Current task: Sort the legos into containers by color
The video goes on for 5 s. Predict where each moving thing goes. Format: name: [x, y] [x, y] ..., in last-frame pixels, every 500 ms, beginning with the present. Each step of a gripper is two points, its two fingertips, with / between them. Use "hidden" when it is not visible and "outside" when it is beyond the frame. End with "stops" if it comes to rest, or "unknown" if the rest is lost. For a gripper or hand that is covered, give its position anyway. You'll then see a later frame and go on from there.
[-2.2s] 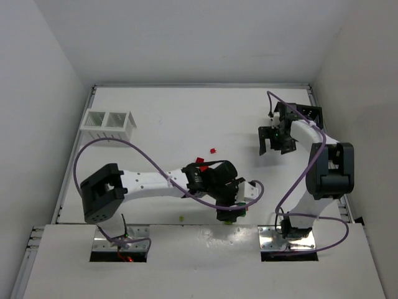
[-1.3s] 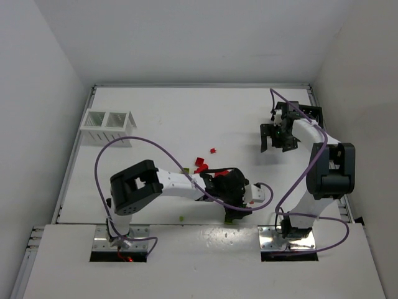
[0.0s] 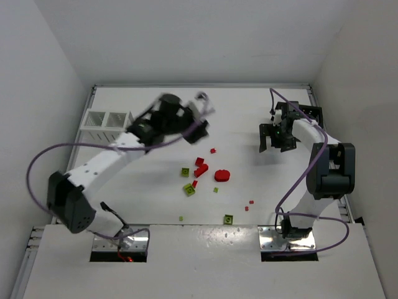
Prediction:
red oval lego: [222, 176] [222, 176] [222, 176] [222, 176] [222, 176] [222, 176] [222, 175] hidden [285, 113] [287, 114] [286, 117]
robot's left gripper: [202, 125]/[208, 135] [88, 110]/[99, 113] [86, 117]/[95, 118] [83, 115]/[95, 117] [93, 106]/[108, 111] [135, 144]/[146, 152] [151, 158]/[159, 170] [170, 174]/[172, 190] [177, 173]/[178, 188] [180, 174]/[180, 189] [187, 179]/[185, 194]
robot's right gripper: [261, 151]/[281, 151] [258, 151]/[278, 150] [256, 151]/[275, 149] [251, 153]/[268, 147] [233, 167]/[245, 154] [222, 183]/[230, 167] [221, 176]/[224, 171] [238, 138]/[245, 133] [280, 106]/[290, 105] [283, 112]/[292, 111] [286, 112]/[299, 112]

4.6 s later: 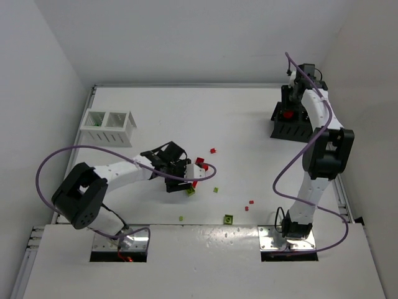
lime rectangular lego: [189, 189] [189, 189] hidden hidden hidden [117, 120] [116, 116] hidden hidden hidden hidden
robot's left gripper: [181, 175]/[181, 190] [190, 179]/[187, 195] [193, 185]/[189, 199] [193, 190]/[191, 197] [163, 122]/[167, 128] [120, 110]/[127, 112] [117, 105]/[124, 108] [112, 114]/[123, 117] [112, 107]/[126, 113] [117, 110]/[131, 117] [123, 116]/[135, 125]
robot's right gripper: [284, 112]/[294, 111] [285, 112]/[299, 112] [281, 111]/[296, 111] [277, 118]/[292, 118] [252, 159]/[264, 154] [241, 188]/[250, 178] [235, 187]/[243, 175] [223, 170]/[233, 159] [211, 168]/[220, 157] [204, 176]/[206, 161] [204, 169]/[204, 167]

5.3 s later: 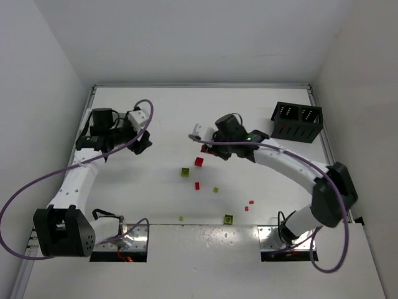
long red lego: [208, 149] [267, 104] [286, 104] [287, 115] [287, 116] hidden [287, 116] stops
robot's left gripper: [143, 130]/[152, 143] [170, 165]/[175, 179] [170, 162]/[176, 175] [173, 166]/[179, 178] [181, 167]/[187, 179] [186, 169]/[189, 176] [142, 103]/[149, 109] [115, 112]/[123, 115] [110, 117]/[119, 120] [104, 110]/[117, 114] [99, 86]/[115, 94]
robot's right gripper: [216, 153]/[217, 149] [276, 112]/[280, 110] [290, 113]/[294, 111] [289, 116]/[300, 112] [288, 112]/[300, 109] [286, 118]/[297, 114] [262, 148]/[270, 143] [236, 183]/[241, 174] [217, 169]/[224, 159] [200, 157]/[209, 145] [196, 169]/[204, 157]

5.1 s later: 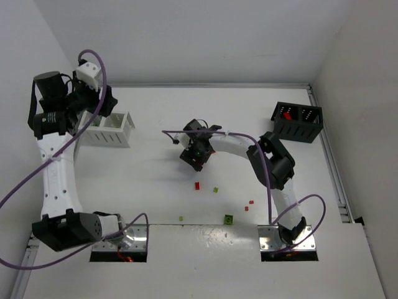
red square lego: [199, 161] hidden hidden hidden [284, 116] [282, 116] hidden hidden hidden hidden hidden
lime square lego: [228, 219] [228, 219] [228, 219] [228, 219] [228, 219] [228, 219] hidden hidden hidden [116, 121] [115, 124]
robot's left gripper: [101, 91]/[118, 100] [136, 126]/[151, 144] [196, 168]/[202, 189] [211, 182]/[213, 204] [216, 195]/[217, 217] [226, 206]/[225, 226] [232, 215]/[231, 233] [226, 207]/[226, 214] [198, 151]/[201, 157] [124, 113]/[130, 115] [113, 119]/[119, 120]
robot's right gripper: [197, 169]/[204, 158] [209, 151]/[213, 146] [274, 103]/[281, 101] [282, 111]/[288, 111] [283, 114]/[295, 114] [283, 104]/[302, 103] [278, 113]/[296, 112] [281, 118]/[294, 117] [273, 129]/[289, 127] [269, 126]/[278, 124] [253, 131]/[263, 128]

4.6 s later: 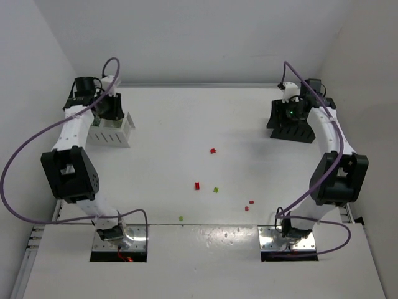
robot's left gripper: [119, 114]/[125, 115] [113, 118]/[119, 119] [104, 109]/[121, 111] [99, 106]/[121, 114] [104, 117]/[125, 125] [105, 121]/[126, 129] [149, 134]/[162, 149] [191, 165]/[196, 183] [199, 174]/[203, 191] [211, 183]/[213, 197] [218, 186]/[218, 193]
robot's right gripper: [267, 126]/[277, 125] [252, 132]/[262, 128] [238, 139]/[248, 133] [214, 154]/[223, 147] [212, 152]/[220, 146] [214, 150]/[217, 148] [239, 119]/[243, 117] [295, 103]/[299, 102] [286, 111]/[298, 110] stops

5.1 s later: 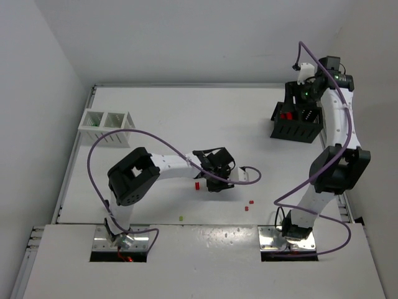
robot's left gripper: [219, 186]/[219, 192] [215, 187]/[215, 190] [172, 118]/[174, 120] [111, 119]/[114, 119] [109, 120]/[112, 120] [107, 116]/[114, 118] [97, 113]/[113, 121] [96, 121]/[112, 129] [97, 121]/[114, 130] [140, 143]/[146, 160] [186, 203]/[180, 219]
robot's right gripper: [283, 111]/[296, 110] [282, 114]/[294, 112] [266, 131]/[276, 130] [231, 152]/[239, 147] [213, 172]/[220, 164] [207, 181]/[213, 172] [199, 189]/[204, 180] [194, 195]/[200, 185] [198, 190]/[200, 187] [227, 145]/[229, 143] [269, 101]/[272, 100]

